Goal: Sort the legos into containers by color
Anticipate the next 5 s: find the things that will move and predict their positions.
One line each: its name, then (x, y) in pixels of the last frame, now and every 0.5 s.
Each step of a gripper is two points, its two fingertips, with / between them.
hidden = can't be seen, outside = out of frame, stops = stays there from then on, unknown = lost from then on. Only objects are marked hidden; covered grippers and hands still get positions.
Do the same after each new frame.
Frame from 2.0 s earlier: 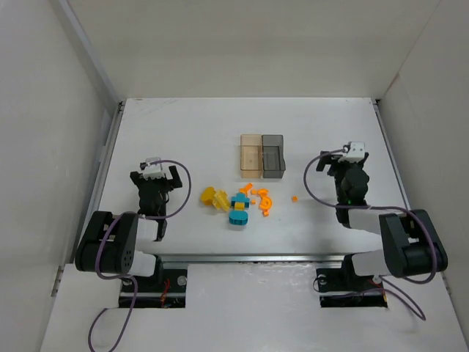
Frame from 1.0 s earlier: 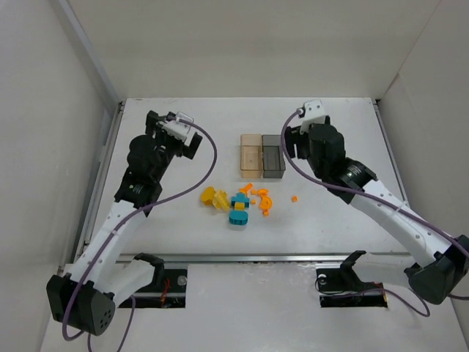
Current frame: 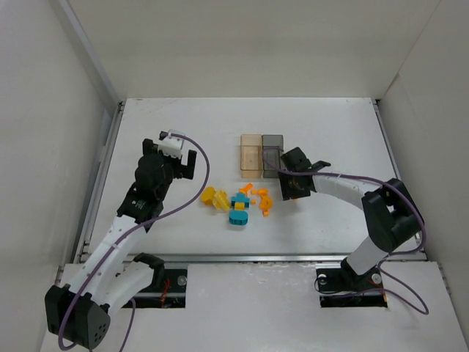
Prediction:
small orange lego: (295, 199) (295, 199) (295, 199) (295, 199) hidden hidden hidden (248, 169) hidden hidden hidden
robot's left gripper: (162, 148)/(191, 156) (161, 148)/(190, 156) (159, 148)/(189, 156) (158, 148)/(187, 156) (166, 151)/(193, 164) (179, 155)/(201, 175) (188, 167)/(204, 190) (189, 169)/(205, 193) (177, 169)/(198, 188) (169, 169)/(194, 183) (169, 169)/(195, 184)
robot's right gripper: (285, 198)/(296, 196) (288, 192)/(300, 190) (291, 199)/(302, 196) (294, 196)/(294, 196) (267, 157)/(269, 157) (251, 153)/(253, 152) (241, 154)/(254, 148) (242, 156)/(254, 149) (224, 183)/(238, 166) (216, 204)/(225, 190) (213, 196)/(218, 190)

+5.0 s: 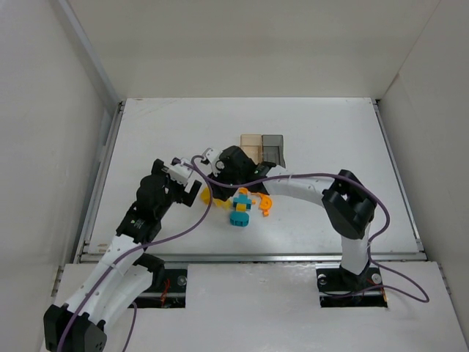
long yellow lego brick: (225, 201) (218, 195) (226, 170) (250, 151) (250, 157) stops
curved yellow lego brick: (217, 200) (212, 199) (212, 199) hidden (209, 200) (209, 200) (210, 201) (213, 198) (220, 174) (228, 157) (233, 162)
robot's left gripper: (169, 169)/(195, 184) (175, 166)/(195, 187) (184, 166)/(198, 191) (198, 180)/(202, 206) (204, 177)/(204, 203) (205, 177)/(202, 201) (209, 189)/(205, 202) (210, 189)/(206, 203) (209, 154)/(214, 169) (215, 143)/(223, 158) (215, 146)/(223, 161)
robot's right gripper: (213, 196)/(218, 190) (205, 190)/(209, 183) (217, 163)/(223, 159) (244, 141)/(251, 140) (240, 149)/(255, 146) (241, 143)/(256, 139) (242, 147)/(256, 142) (245, 147)/(259, 143) (242, 143)/(257, 138) (218, 156)/(228, 150) (223, 156)/(227, 154)

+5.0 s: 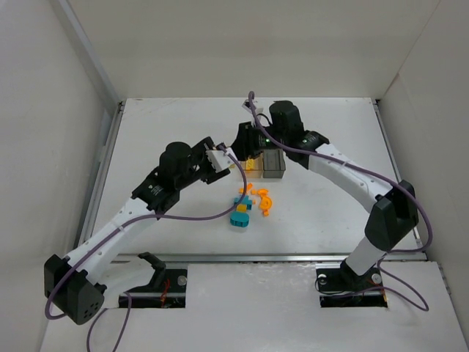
curved yellow lego brick: (233, 163) (251, 142) (255, 160) (255, 161) (255, 161) (255, 161) (255, 161) (255, 161) hidden hidden (255, 161)
rounded yellow lego: hidden hidden hidden (207, 145) (207, 145) (207, 145) (210, 148) (235, 156) (239, 170) (243, 170) (262, 140)
robot's left gripper: (215, 147)/(223, 162) (206, 154)/(215, 168) (207, 154)/(216, 168) (208, 142)/(218, 156) (209, 139)/(220, 154) (209, 139)/(219, 153) (211, 143)/(226, 171) (226, 152)/(233, 184) (232, 154)/(235, 187) (235, 166)/(236, 177) (210, 164)/(214, 172)
robot's right gripper: (224, 157)/(228, 155) (246, 138)/(252, 137) (244, 151)/(262, 149) (226, 138)/(241, 132) (212, 148)/(224, 143) (211, 150)/(215, 148) (214, 153)/(217, 150) (239, 161)/(241, 153) (239, 177)/(240, 167) (238, 176)/(239, 166) (255, 142)/(260, 137)

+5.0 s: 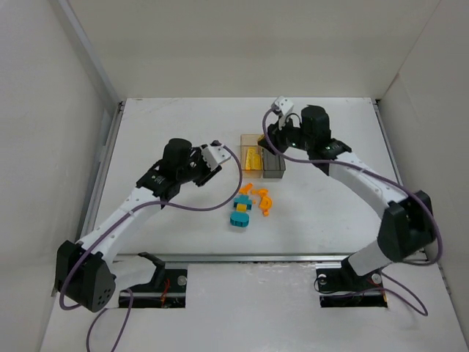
rounded yellow lego: (262, 139) (254, 147) (252, 149) (250, 150) stops
flat orange lego piece: (262, 192) (262, 192) (262, 192) (262, 192) (262, 192) (262, 192) (262, 192) (262, 192) hidden (254, 197) (256, 199)
robot's left gripper: (211, 163)/(215, 171) (212, 161)/(217, 168) (232, 139)/(237, 145) (245, 137)/(254, 152) (234, 121)/(247, 140) (181, 162)/(206, 169) (179, 175)/(204, 176) stops
robot's right gripper: (257, 142)/(262, 137) (247, 143)/(257, 137) (257, 129)/(270, 124) (263, 127)/(280, 121) (275, 118)/(297, 112) (272, 151)/(298, 146) (258, 189)/(277, 187) (256, 197)/(272, 196) (258, 200)/(270, 199) (265, 203)/(265, 203) (270, 203)/(270, 203)

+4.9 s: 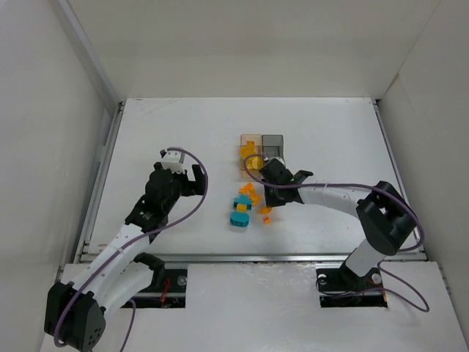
orange arch lego: (265, 209) hidden (258, 136) (254, 142) (251, 150) (250, 152) (249, 153) hidden hidden hidden (251, 155)
robot's left gripper: (181, 173)/(206, 175) (181, 173)/(206, 175) (176, 173)/(201, 174) (172, 174)/(197, 174) (172, 172)/(197, 173) (171, 171)/(197, 172) (171, 172)/(197, 172) (176, 171)/(201, 175) (180, 172)/(204, 178) stops
robot's right gripper: (269, 204)/(269, 204) (258, 152)/(258, 152) (264, 128)/(264, 128) (253, 134)/(261, 132) (241, 146)/(252, 142) (241, 151)/(246, 149) (247, 157)/(251, 155) (247, 152)/(261, 146) (241, 157)/(250, 153) (246, 163)/(250, 161) (241, 165)/(253, 160)

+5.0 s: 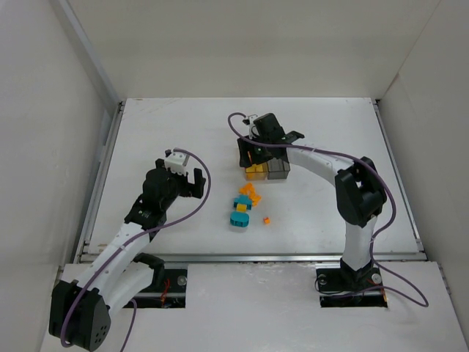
orange arch lego: (251, 155) (251, 153) (254, 154) (265, 151) (257, 148) stops
robot's left gripper: (180, 171)/(204, 178) (180, 172)/(205, 179) (180, 172)/(205, 179) (202, 156)/(219, 178) (239, 133)/(249, 159) (253, 133)/(260, 151) (256, 138)/(259, 146) (253, 143)/(257, 150) (247, 136)/(259, 158) (213, 136)/(236, 151) (194, 167)/(220, 176)
robot's right gripper: (241, 165)/(253, 160) (251, 161)/(251, 161) (244, 162)/(262, 157) (248, 152)/(263, 151) (244, 137)/(254, 138) (248, 141)/(256, 142) (256, 138)/(265, 140) (281, 132)/(296, 133) (285, 136)/(301, 136) (264, 205)/(275, 202) (259, 222)/(269, 219)

